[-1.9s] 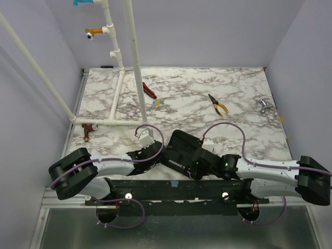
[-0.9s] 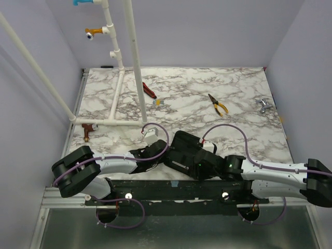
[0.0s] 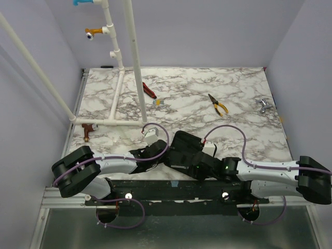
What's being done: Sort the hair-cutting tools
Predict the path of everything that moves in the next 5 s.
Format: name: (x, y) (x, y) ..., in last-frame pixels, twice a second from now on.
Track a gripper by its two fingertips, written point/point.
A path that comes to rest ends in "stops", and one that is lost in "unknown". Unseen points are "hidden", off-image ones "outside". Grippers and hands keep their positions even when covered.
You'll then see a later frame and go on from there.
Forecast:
black zip case: (186, 155) (187, 155) (190, 155) (191, 155) (193, 155) (197, 152) stops
silver thinning shears: (186, 169) (187, 169) (190, 169) (194, 168) (199, 166) (204, 163) stops
silver hair scissors: hidden hidden (151, 144) hidden hidden hidden (151, 144) (152, 144) (152, 144) (152, 146) (153, 154)
robot's left gripper: (168, 154)/(168, 154) (167, 155)/(167, 155) (142, 141)/(148, 138) (147, 145)/(153, 143) (166, 153)/(171, 152) (173, 149)/(179, 149) (145, 141)/(152, 140) (148, 139)/(154, 138) (152, 141)/(155, 141) (152, 144)/(153, 144) (155, 147)/(156, 147)
robot's right gripper: (190, 171)/(197, 171) (190, 159)/(198, 160) (193, 159)/(201, 159) (197, 158)/(206, 160) (201, 151)/(210, 154) (202, 135)/(211, 138) (202, 140)/(211, 143) (202, 144)/(211, 146) (202, 147)/(210, 149) (202, 148)/(211, 150) (207, 146)/(216, 150)

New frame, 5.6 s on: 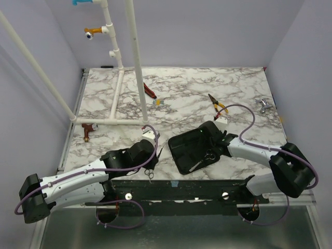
black zip case: (193, 150) (185, 154) stops
silver thinning shears: (203, 161) (198, 158) stops
silver hair scissors: (154, 164) (155, 170) (164, 172) (170, 175) (173, 175) (173, 174) (178, 170) (182, 166) (184, 163) (184, 161) hidden
robot's left gripper: (156, 159)/(157, 160) (158, 164)/(158, 165) (171, 167)/(172, 168) (175, 174)/(176, 174) (178, 174)/(179, 175) (178, 172)/(179, 173) (181, 170)/(182, 171) (184, 164)/(185, 165) (186, 160)/(187, 161) (180, 159)/(187, 162) (171, 169)/(177, 172)
robot's right gripper: (202, 140)/(213, 143) (185, 136)/(195, 137) (199, 141)/(208, 144) (206, 153)/(210, 154) (207, 154)/(207, 154) stops

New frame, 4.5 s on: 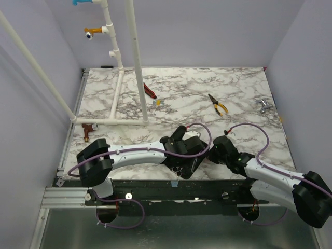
robot's left gripper: (179, 160)/(187, 164) (172, 169)/(177, 172) (177, 169)/(179, 170) (179, 167)/(181, 168) (182, 160)/(183, 160) (180, 161)/(181, 161) (175, 162)/(180, 164) (153, 144)/(167, 144) (160, 152)/(172, 152) (167, 151)/(176, 152) (171, 153)/(180, 157)
robot's right gripper: (206, 155)/(206, 155) (205, 155)/(205, 155) (205, 155)/(205, 155) (205, 155)/(205, 155) (205, 154)/(205, 154) (204, 155)/(204, 155) (203, 154)/(206, 156) (202, 152)/(209, 156) (198, 153)/(207, 157) (195, 151)/(203, 155) (195, 147)/(202, 150)

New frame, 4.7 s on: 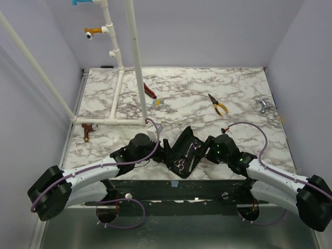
black zip case: (185, 153) (184, 152) (183, 152) (182, 152) (182, 152) (182, 152) (183, 156) (184, 156) (190, 158) (196, 161) (194, 160)
silver thinning shears: (195, 156) hidden hidden hidden hidden hidden (196, 161) (196, 161) (200, 162) (203, 165) hidden
silver hair scissors: (184, 159) (184, 160) (184, 160) hidden hidden hidden hidden (185, 162) (189, 164) (194, 166) hidden
robot's left gripper: (170, 153)/(179, 156) (167, 153)/(177, 155) (165, 151)/(170, 152) (166, 152)/(168, 152) (166, 152)/(167, 152) (166, 152)/(166, 152) (165, 153)/(166, 153) (165, 153)/(166, 153) (176, 159)/(176, 160) (182, 161)/(185, 163) (173, 156)/(180, 159)
robot's right gripper: (196, 151)/(205, 155) (191, 151)/(197, 153) (177, 160)/(181, 159) (170, 164)/(173, 163) (168, 165)/(171, 163) (168, 166)/(170, 165) (167, 170)/(170, 168) (170, 155)/(176, 154) (177, 147)/(186, 151) (191, 154)/(195, 156) (196, 159)/(196, 159)

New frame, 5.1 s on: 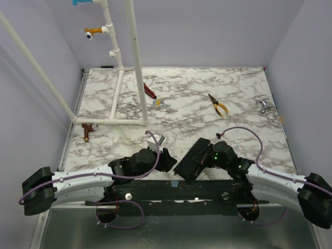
black zip case: (193, 159) (189, 154) (188, 151) stops
robot's left gripper: (169, 157)/(176, 160) (164, 159)/(171, 161) (163, 163)/(171, 165) (162, 163)/(170, 166) (165, 160)/(171, 162) (166, 160)/(171, 162) (162, 160)/(169, 161) (167, 162)/(172, 164) (171, 163)/(172, 163) (169, 162)/(174, 164) (173, 163)/(174, 163)
robot's right gripper: (195, 157)/(195, 157) (188, 151)/(188, 151) (187, 149)/(187, 149) (188, 150)/(190, 151) (182, 152)/(186, 155) (179, 157)/(181, 158) stops

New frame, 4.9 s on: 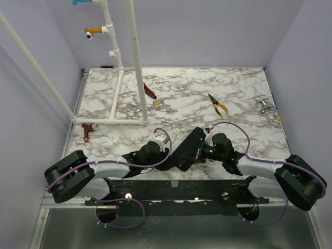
black zip case: (188, 149) (187, 149) (186, 149) (187, 149) (187, 149) (189, 150) (191, 151) (191, 151) (187, 158) (182, 167) (179, 170)
robot's left gripper: (173, 163)/(174, 163) (172, 164)/(172, 164) (170, 164)/(170, 164) (176, 169)/(176, 169) (183, 169)/(183, 169) (185, 171)/(187, 172) (173, 165)/(183, 170) (169, 156)/(180, 157) (175, 163)/(185, 166) (169, 182)/(179, 186) (173, 185)/(182, 187)
robot's right gripper: (182, 157)/(182, 157) (182, 157)/(182, 157) (181, 157)/(181, 157) (180, 155)/(180, 155) (180, 155)/(180, 155) (184, 150)/(190, 154) (191, 151)/(199, 155) (197, 153)/(207, 157) (193, 154)/(198, 156) (188, 172)/(193, 173) (185, 175)/(189, 176)

